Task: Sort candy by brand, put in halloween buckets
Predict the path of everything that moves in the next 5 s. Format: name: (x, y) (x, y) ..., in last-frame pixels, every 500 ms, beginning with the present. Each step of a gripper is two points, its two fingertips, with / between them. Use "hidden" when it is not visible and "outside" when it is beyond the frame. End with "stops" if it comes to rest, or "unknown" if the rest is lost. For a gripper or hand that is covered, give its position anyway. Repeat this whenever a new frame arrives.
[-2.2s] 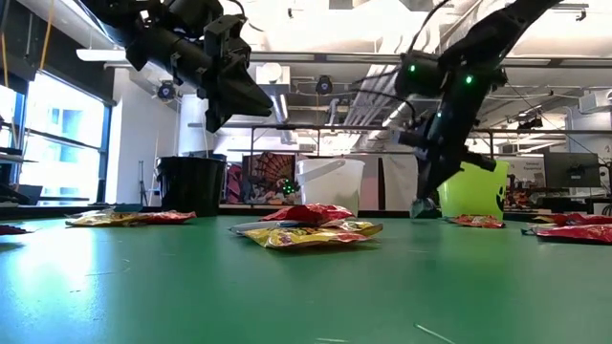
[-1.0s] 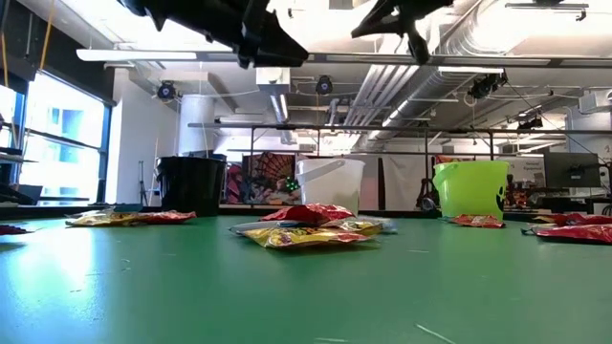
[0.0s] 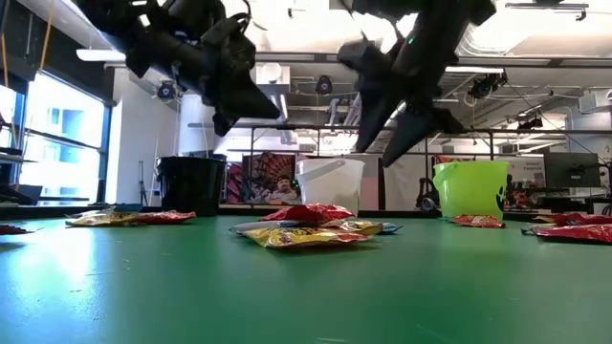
blue and silver candy bar: (378, 228) (378, 228) (379, 228) (381, 228) (381, 228) (380, 228) (373, 228) (367, 227) (365, 227) (355, 226) (349, 225)
robot's left gripper: (278, 117)/(278, 117) (261, 138)/(261, 138) (251, 141)/(251, 141) (249, 143)/(249, 143) (279, 184)/(281, 178) (308, 201)/(315, 186) (306, 220)/(315, 206) (302, 225)/(311, 212) (300, 228)/(310, 215) (300, 228)/(310, 214) (300, 222)/(306, 211)
robot's right gripper: (360, 158)/(382, 170) (347, 207)/(372, 214) (339, 215)/(353, 223) (345, 185)/(347, 186) (404, 191)/(404, 191) (399, 221)/(399, 221) (381, 220)/(381, 220) (372, 196)/(372, 196) (389, 228)/(389, 228) (372, 237)/(372, 237) (368, 237)/(368, 237)

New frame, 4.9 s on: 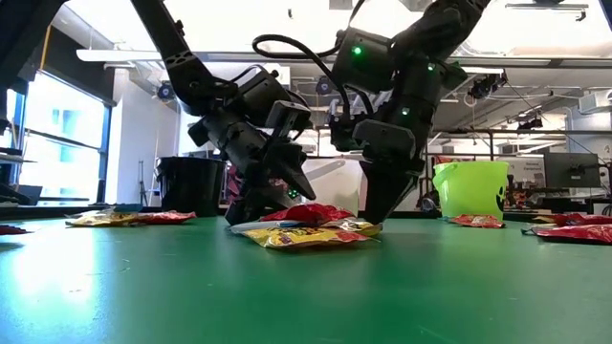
blue and silver candy bar: (349, 225) (347, 225) (343, 225) (338, 224) (332, 213) (319, 183) (289, 156) (238, 136) (206, 143) hidden hidden
robot's left gripper: (299, 224)/(308, 209) (304, 221)/(309, 213) (308, 221)/(319, 202) (318, 212)/(321, 206) (318, 210)/(319, 207) (311, 177)/(312, 175) (276, 145)/(277, 143) (227, 126)/(229, 125) (194, 136)/(196, 136) (187, 151)/(189, 150) (189, 148)/(197, 146)
robot's right gripper: (368, 237)/(368, 237) (366, 236)/(366, 236) (362, 235)/(362, 235) (358, 233)/(358, 233) (352, 230)/(353, 230) (345, 205)/(350, 205) (349, 205)/(352, 205) (349, 205)/(350, 204) (346, 203)/(348, 203) (340, 199)/(342, 199) (335, 197)/(338, 197)

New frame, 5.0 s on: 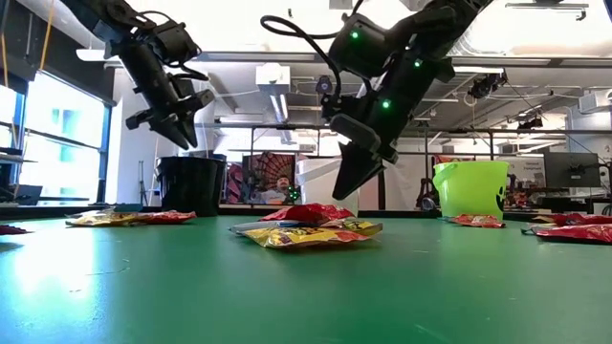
robot's left gripper: (189, 148)/(197, 146) (192, 141)/(198, 140) (206, 106)/(210, 105) (224, 105)/(227, 102) (238, 107)/(241, 104) (239, 112)/(241, 109) (239, 112)/(241, 109) (239, 112)/(241, 109) (239, 112)/(241, 109) (236, 116)/(238, 113) (186, 154)/(186, 153)
robot's right gripper: (335, 197)/(338, 197) (334, 195)/(336, 195) (328, 189)/(330, 189) (324, 186)/(326, 186) (328, 192)/(328, 192) (371, 210)/(371, 210) (388, 185)/(388, 185) (435, 189)/(435, 189) (502, 175)/(502, 175) (517, 180)/(517, 180) (512, 179)/(512, 179)

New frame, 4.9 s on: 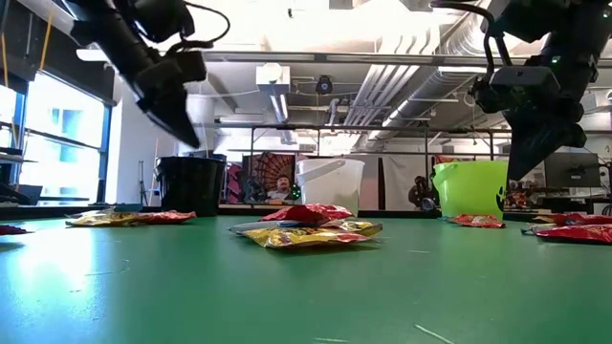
robot's left gripper: (194, 150)/(195, 148) (181, 167)/(183, 163) (176, 194)/(179, 191) (175, 197)/(179, 196) (175, 193)/(179, 192) (175, 192)/(182, 191) (182, 191)/(191, 187) (182, 192)/(190, 190) (181, 201)/(185, 199) (173, 224)/(179, 221) (173, 220)/(176, 218)
robot's right gripper: (513, 179)/(513, 179) (510, 178)/(510, 178) (510, 178)/(512, 179) (485, 168)/(498, 177) (459, 156)/(471, 163) (445, 154)/(456, 158) (437, 146)/(448, 155) stops

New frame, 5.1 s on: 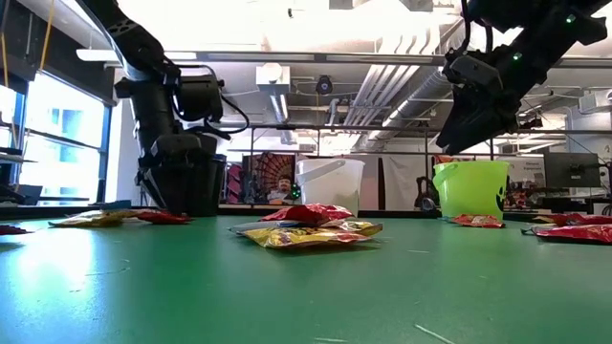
red candy packet: (162, 218) (184, 202) (263, 142) (320, 71) (327, 54) (327, 56) (342, 64) (394, 86) (443, 111) (462, 135) (468, 160)
robot's left gripper: (173, 220)/(175, 218) (197, 203)/(197, 203) (290, 126)/(291, 125) (329, 60)/(329, 59) (334, 48)/(334, 47) (334, 47)/(335, 45) (320, 53)/(327, 38) (300, 72)/(309, 58) (293, 75)/(302, 62) (287, 84)/(296, 71) (283, 89)/(293, 76)
robot's right gripper: (438, 146)/(448, 154) (425, 134)/(435, 144) (384, 62)/(392, 88) (353, 31)/(362, 60) (331, 32)/(338, 47) (338, 41)/(338, 42) (353, 51)/(353, 51) (404, 68)/(404, 68) (452, 102)/(452, 102) (463, 123)/(463, 123) (465, 149)/(465, 149)

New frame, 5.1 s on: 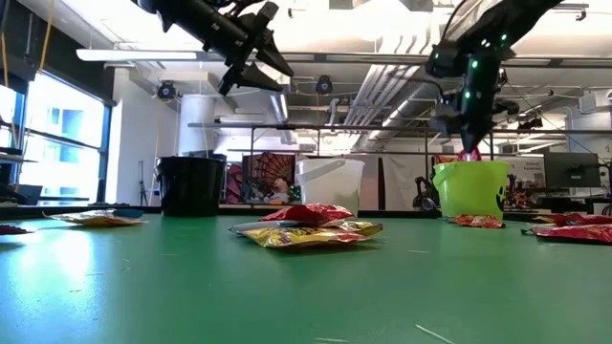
robot's left gripper: (283, 89)/(293, 76) (283, 90)/(292, 78) (283, 92)/(291, 79) (277, 93)/(278, 79) (240, 120)/(239, 109) (276, 181)/(283, 177) (271, 216)/(274, 217) (282, 213)/(282, 213) (281, 203)/(282, 203) (277, 216)/(278, 217) (283, 220)/(284, 221)
robot's right gripper: (469, 154)/(469, 154) (467, 167)/(478, 163) (451, 117)/(455, 117) (427, 108)/(427, 108) (443, 129)/(449, 140) (432, 126)/(440, 137) stops

